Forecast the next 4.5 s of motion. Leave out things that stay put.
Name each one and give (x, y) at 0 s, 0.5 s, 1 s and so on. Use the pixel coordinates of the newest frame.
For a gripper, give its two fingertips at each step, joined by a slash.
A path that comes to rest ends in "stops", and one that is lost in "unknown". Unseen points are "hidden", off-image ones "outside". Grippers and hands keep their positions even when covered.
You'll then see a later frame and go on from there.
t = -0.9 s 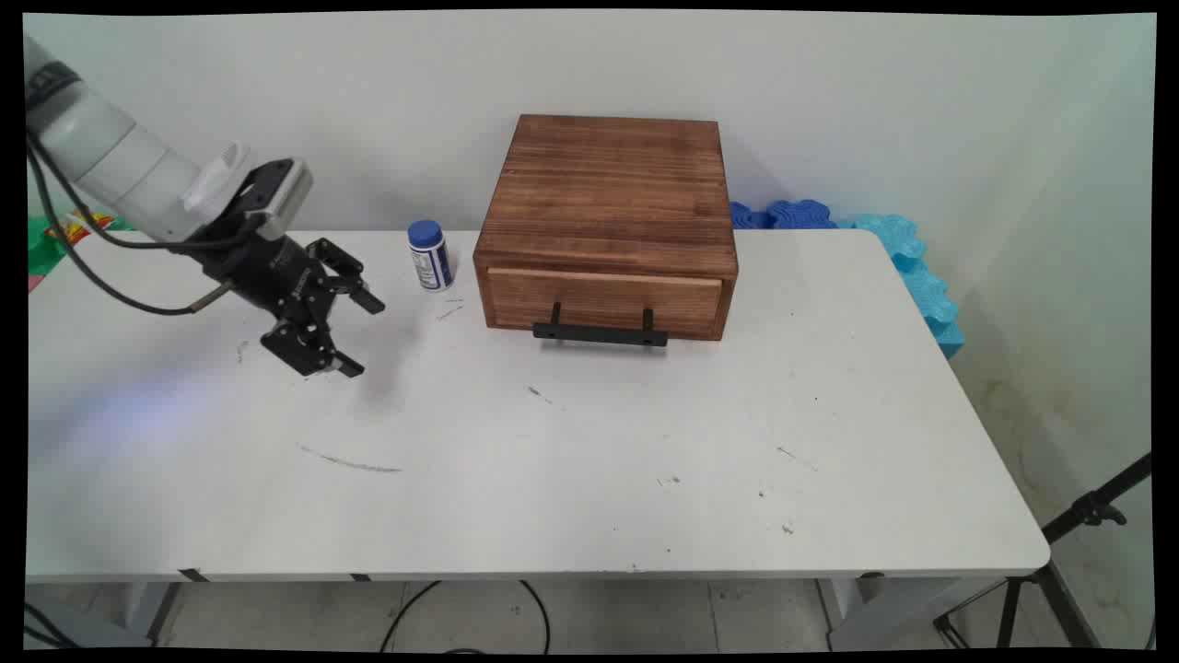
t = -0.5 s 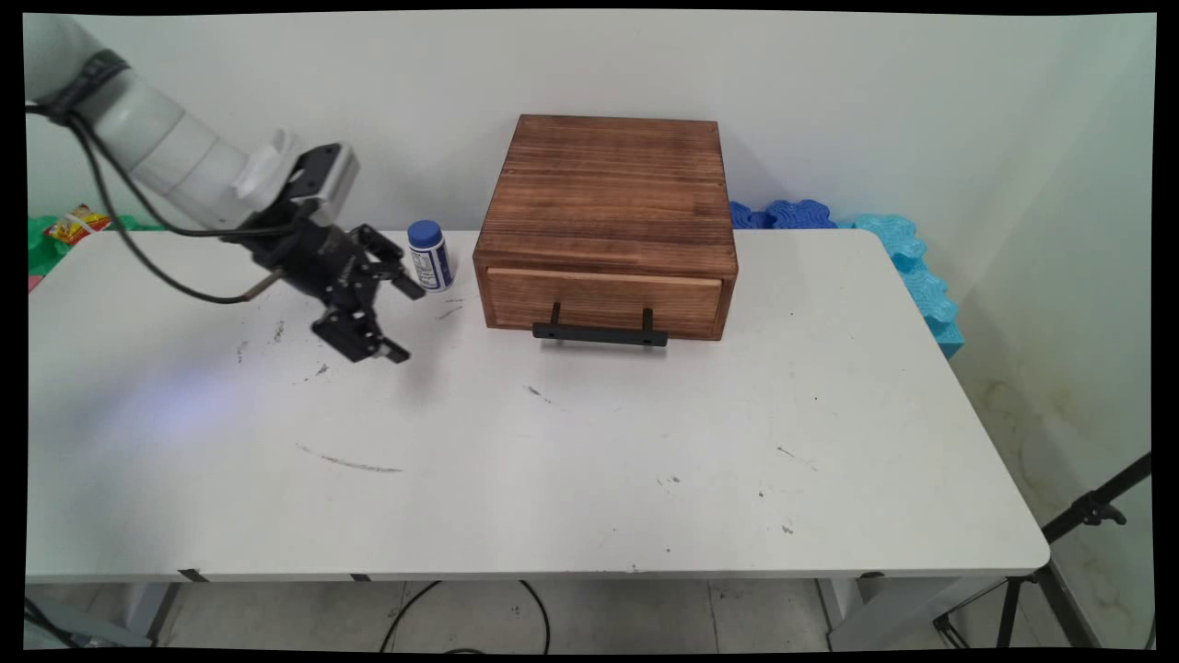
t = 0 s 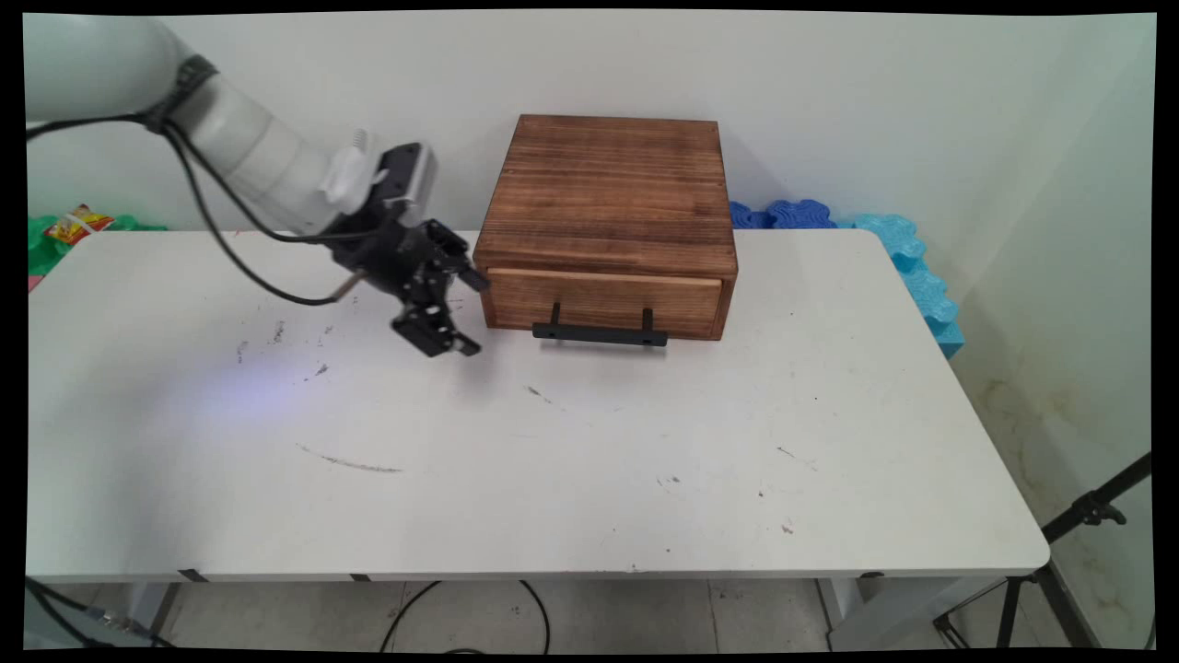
wooden drawer with black handle: (608, 239) (608, 239) (608, 239) (608, 239) (608, 247) (608, 268) (606, 295) (605, 321) (604, 347) (602, 370)
small blue box: hidden hidden hidden hidden hidden hidden (608, 280) (608, 298) (607, 318) (604, 338)
orange and black toy figure: hidden hidden hidden hidden hidden hidden (595, 308) (594, 329) (592, 352) (590, 372)
black robot gripper: (484, 285)/(475, 350) (550, 291)/(550, 355) (585, 305)/(589, 368) (602, 320)/(609, 380) (606, 337)/(615, 400) (604, 365)/(614, 431) (601, 400)/(610, 473) (599, 436)/(608, 514) (596, 470)/(604, 553) (592, 501)/(597, 589)

